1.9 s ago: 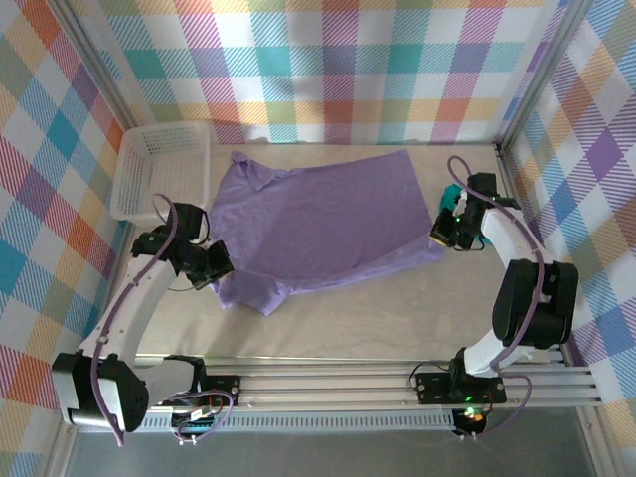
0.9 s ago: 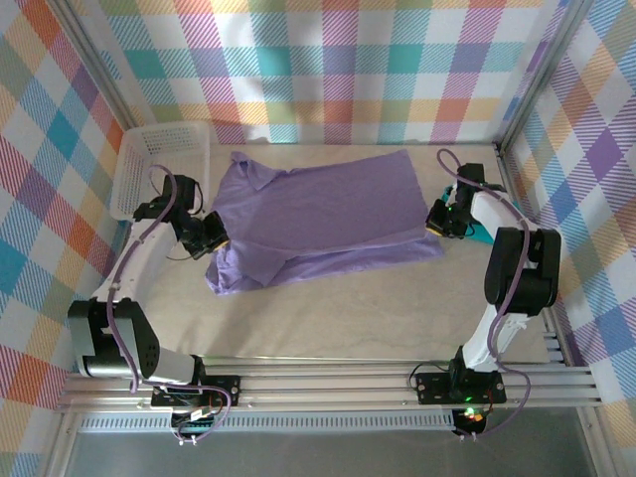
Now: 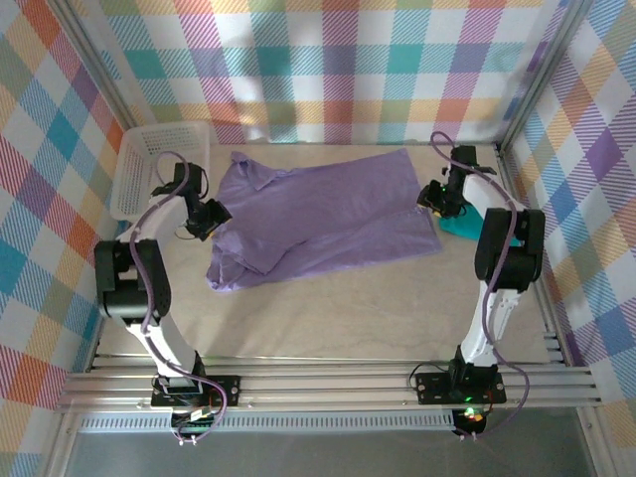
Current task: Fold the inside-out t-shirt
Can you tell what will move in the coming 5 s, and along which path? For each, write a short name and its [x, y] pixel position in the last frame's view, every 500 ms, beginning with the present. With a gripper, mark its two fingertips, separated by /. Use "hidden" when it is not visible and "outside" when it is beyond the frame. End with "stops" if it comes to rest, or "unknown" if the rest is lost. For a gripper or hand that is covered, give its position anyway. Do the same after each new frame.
purple t-shirt: [317, 221] [317, 221] [317, 221] [317, 221] [317, 221] [317, 221] [317, 221] [319, 227] [327, 253] stops
robot's left gripper: [212, 231]/[225, 221] [219, 269]/[230, 257] [227, 277]/[235, 268] [227, 281]/[236, 271] [227, 282]/[235, 273] [226, 282]/[235, 272] [230, 251]/[242, 239] [236, 265]/[248, 254] [230, 304]/[243, 292] [237, 206]/[250, 196] [241, 178]/[255, 171]
robot's right gripper: [421, 204]/[432, 210] [294, 261]/[306, 252] [262, 276]/[270, 261] [265, 268]/[268, 263] [270, 229]/[270, 229] [292, 210]/[301, 208] [388, 214]/[401, 216] [407, 244]/[417, 247] [420, 294]/[431, 298] [399, 205]/[412, 208] [393, 202]/[406, 206]

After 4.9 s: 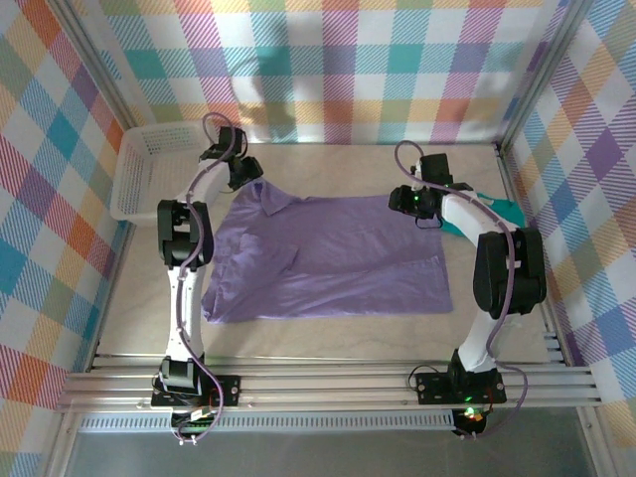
purple t-shirt: [326, 256] [326, 256] [326, 256] [326, 256] [326, 255] [325, 255] [325, 257] [326, 265] [327, 273] stops
robot's left gripper: [241, 180]/[255, 173] [243, 179]/[249, 177] [244, 176]/[244, 176] [248, 171]/[248, 171] [247, 159]/[248, 159] [242, 164]/[242, 164] [222, 190]/[222, 190] [225, 224]/[225, 224] [222, 248]/[222, 248] [222, 268]/[222, 268] [225, 270]/[225, 270]
robot's right gripper: [393, 203]/[406, 206] [391, 202]/[404, 206] [397, 202]/[411, 206] [421, 188]/[435, 193] [423, 192]/[429, 194] [426, 195]/[426, 195] [436, 192]/[436, 192] [438, 209]/[438, 209] [443, 222]/[444, 222] [439, 251]/[450, 253] [323, 261]/[337, 252]

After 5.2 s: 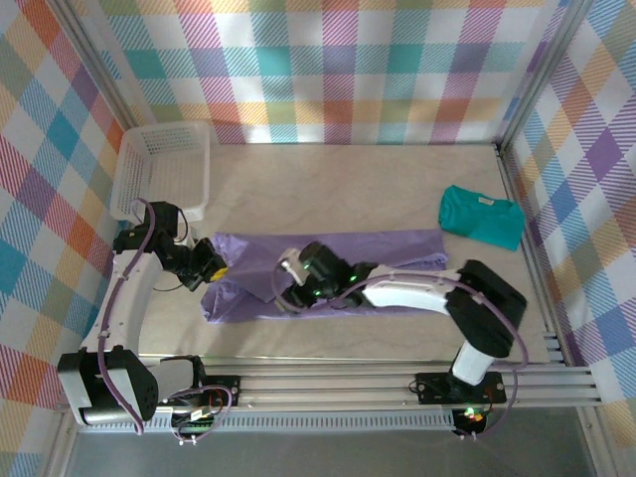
robot's left gripper: [225, 270]/[225, 270] [226, 268]/[226, 268] [226, 268]/[226, 268] [226, 269]/[226, 269] [228, 291]/[228, 291] [218, 300]/[230, 288] [245, 254]/[256, 244] [241, 232]/[252, 224] [209, 247]/[235, 230] [208, 271]/[236, 253] [240, 266]/[264, 256]
robot's right gripper: [282, 296]/[296, 278] [249, 293]/[273, 265] [258, 283]/[281, 261] [273, 278]/[284, 265] [282, 295]/[284, 292] [292, 315]/[297, 297] [285, 296]/[293, 289] [287, 295]/[299, 288] [288, 275]/[302, 267] [290, 275]/[304, 268] [292, 278]/[306, 271]

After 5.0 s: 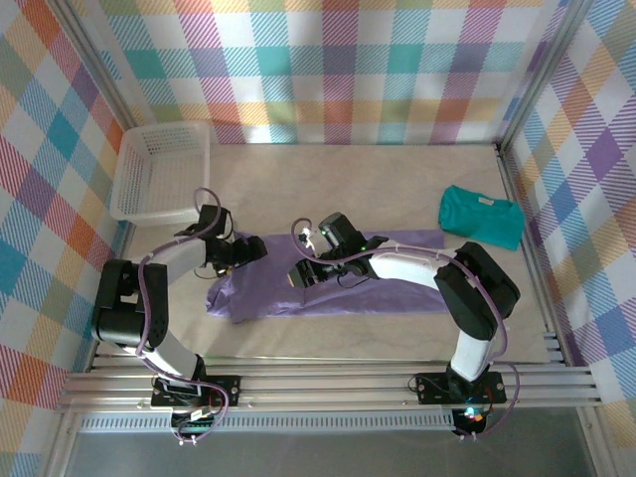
purple t-shirt: [328, 274] [331, 274] [301, 269] [270, 262] [255, 259] [276, 261] [277, 261] [277, 261] [279, 262] [277, 262] [291, 261]
robot's left gripper: [237, 266]/[262, 254] [252, 263]/[252, 263] [200, 234]/[200, 234] [161, 219]/[161, 219] [198, 218]/[199, 218] [296, 231]/[320, 238] [271, 271]/[297, 267] [307, 270]/[317, 269] [337, 277]/[352, 279] [244, 238]/[262, 229] [256, 286]/[275, 279]
robot's right gripper: [292, 278]/[306, 271] [294, 280]/[309, 273] [325, 255]/[342, 250] [326, 249]/[341, 248] [320, 244]/[333, 243] [361, 239]/[378, 241] [326, 229]/[342, 232] [327, 223]/[330, 224] [333, 211]/[343, 213] [306, 267]/[316, 267] [323, 264]/[333, 264]

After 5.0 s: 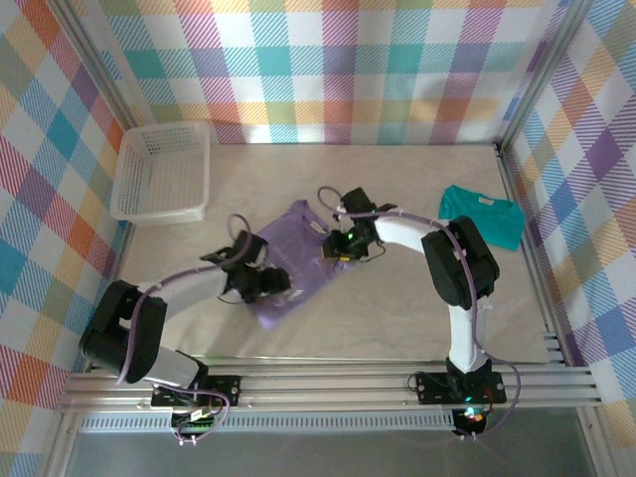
purple t-shirt: [292, 261] [296, 267] [300, 273] [300, 272] [299, 267] [297, 262] [308, 214] [318, 166] [328, 265] stops
robot's left gripper: [267, 293]/[286, 286] [279, 234]/[299, 226] [269, 226]/[291, 220] [280, 227]/[296, 223] [285, 227]/[286, 227] [275, 218]/[276, 217] [277, 171]/[277, 171] [287, 160]/[287, 159] [301, 269]/[301, 269] [283, 252]/[284, 252] [269, 244]/[288, 242]
robot's right gripper: [327, 256]/[337, 257] [345, 213]/[364, 215] [340, 233]/[362, 238] [334, 231]/[349, 236] [327, 232]/[332, 234] [334, 216]/[336, 217] [340, 160]/[342, 160] [351, 150]/[353, 150] [360, 246]/[362, 246] [345, 229]/[347, 230] [350, 228]/[365, 228]

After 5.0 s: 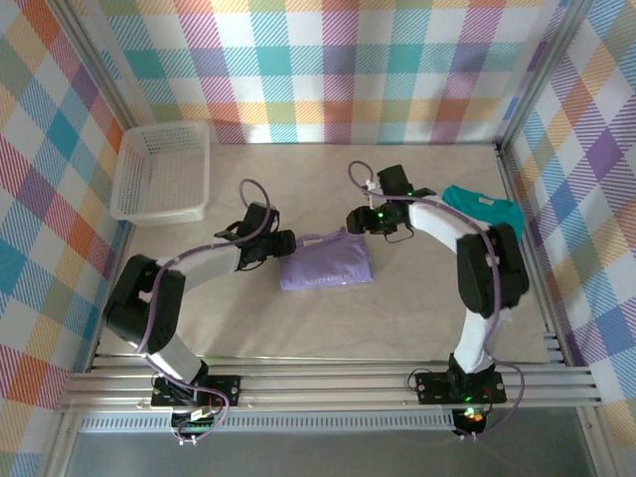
purple t-shirt: [326, 261] [326, 261] [324, 259] [333, 255] [366, 241] [413, 225] [459, 208] [479, 204] [483, 208] [487, 213] [487, 213]
robot's left gripper: [268, 244]/[288, 241] [284, 261]/[305, 259] [286, 267]/[306, 264] [273, 263]/[295, 260] [256, 249]/[280, 246] [253, 248]/[277, 246] [256, 251]/[280, 249] [257, 251]/[281, 250] [237, 241]/[269, 236] [180, 246]/[216, 237] [193, 244]/[227, 238]
robot's right gripper: [350, 228]/[366, 228] [345, 250]/[367, 255] [336, 257]/[347, 261] [350, 256]/[353, 256] [394, 210]/[398, 209] [451, 173]/[455, 173] [487, 184]/[491, 185] [498, 219]/[527, 221] [470, 190]/[505, 197] [424, 239]/[456, 245] [419, 232]/[452, 233]

